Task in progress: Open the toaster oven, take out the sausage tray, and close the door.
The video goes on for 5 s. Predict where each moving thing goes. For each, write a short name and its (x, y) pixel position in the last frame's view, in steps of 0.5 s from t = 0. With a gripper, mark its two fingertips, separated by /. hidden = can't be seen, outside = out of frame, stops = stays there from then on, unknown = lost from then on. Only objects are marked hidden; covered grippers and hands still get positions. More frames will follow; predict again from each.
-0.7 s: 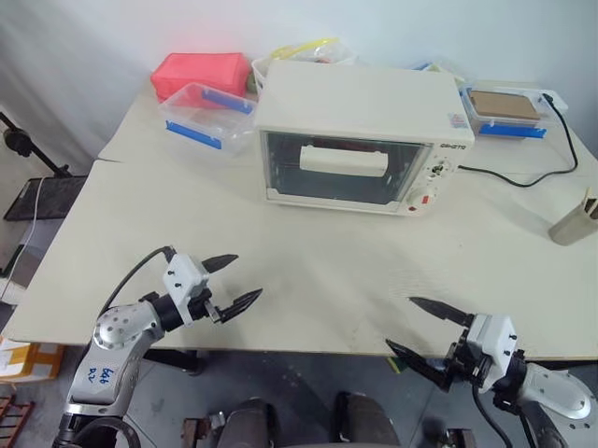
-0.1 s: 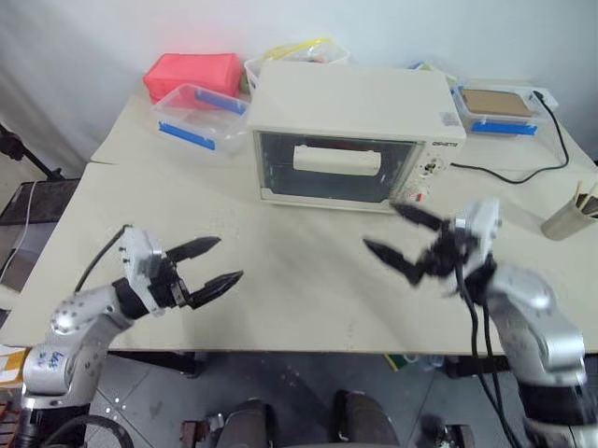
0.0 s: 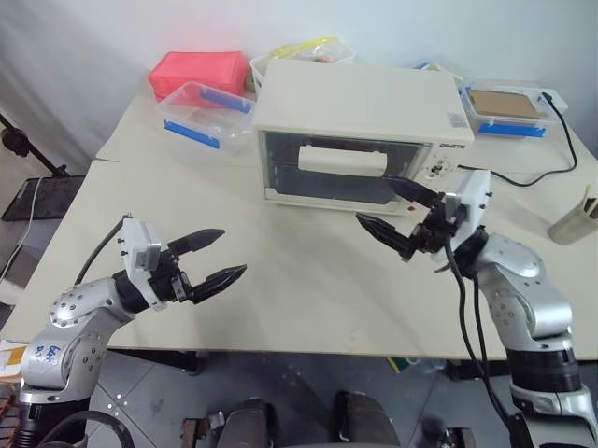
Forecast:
glass oven door with white handle: (339, 170) (336, 180) (333, 190) (334, 192) (334, 210) (325, 234) (323, 236) (319, 236) (316, 237) (313, 235) (314, 232)
metal baking tray: (335, 152) (331, 151) (328, 150) (328, 150) (334, 150) (330, 150) (326, 150) (320, 149) (316, 148) (315, 152) (318, 170)
red sausage: hidden hidden (314, 145) (314, 144) (319, 144) (315, 144) (311, 144) (305, 143) (302, 143) (298, 145) (298, 163)
red sausage: (359, 148) (356, 148) (353, 147) (354, 147) (359, 147) (355, 147) (350, 146) (344, 146) (339, 146) (337, 151) (340, 175)
red sausage: hidden hidden (350, 156) (351, 155) (356, 157) (353, 156) (348, 156) (341, 155) (337, 154) (335, 160) (337, 184)
left gripper: (225, 231)/(248, 266) (219, 214)/(237, 240) (212, 197)/(227, 215) (254, 155)/(257, 158) (279, 186)/(280, 190) (273, 231)/(278, 238) (258, 233)/(270, 249) (252, 226)/(271, 248) (249, 212)/(272, 238) (258, 170)/(279, 195) (260, 146)/(279, 170)
right gripper: (382, 178)/(355, 214) (377, 188)/(350, 226) (372, 197)/(346, 239) (374, 201)/(349, 243) (422, 226)/(390, 265) (438, 225)/(399, 263) (370, 180)/(336, 216) (355, 168)/(324, 184) (338, 160)/(316, 159) (319, 170)/(315, 165) (321, 193)/(318, 188)

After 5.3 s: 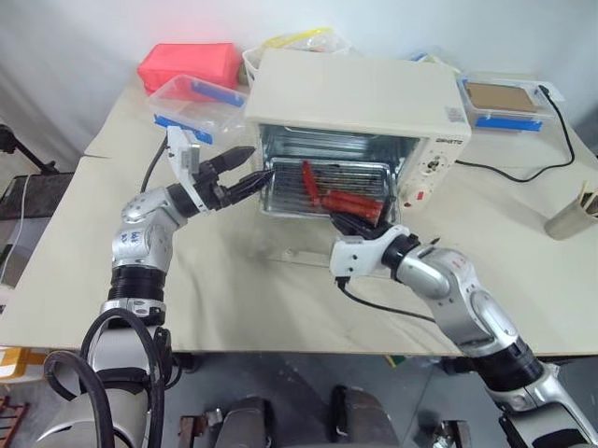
glass oven door with white handle: (321, 231) (320, 230) (322, 230) (323, 230) (324, 230) (324, 231) (325, 231) (327, 227) (340, 168) (346, 170) (369, 173)
metal baking tray: (329, 189) (335, 222) (321, 221) (307, 219) (291, 223) (246, 242) (199, 258) (164, 253) (191, 257) (285, 277) (336, 264)
red sausage: (310, 183) (295, 224) (287, 225) (279, 226) (266, 234) (233, 245) (196, 259) (164, 257) (192, 260) (278, 278) (333, 266)
red sausage: (355, 199) (363, 231) (350, 228) (338, 225) (322, 226) (277, 235) (237, 245) (195, 231) (221, 237) (314, 274) (366, 275)
red sausage: (350, 208) (360, 241) (348, 238) (335, 236) (321, 237) (280, 245) (242, 253) (204, 236) (230, 244) (320, 287) (370, 285)
left gripper: (256, 148)/(275, 171) (224, 193)/(236, 197) (238, 204)/(245, 208) (252, 214)/(253, 218) (252, 227)/(250, 231) (211, 253)/(209, 258) (171, 276)/(170, 281) (144, 279)/(146, 284) (169, 280)/(170, 285) (249, 283)/(246, 289) (302, 259)/(299, 264)
right gripper: (333, 217)/(330, 213) (342, 253)/(339, 246) (332, 252)/(328, 246) (321, 251)/(317, 245) (322, 252)/(318, 247) (359, 254)/(357, 254) (388, 263)/(387, 265) (376, 264)/(375, 267) (416, 192)/(412, 196) (440, 278)/(425, 327) (456, 287)/(432, 336)

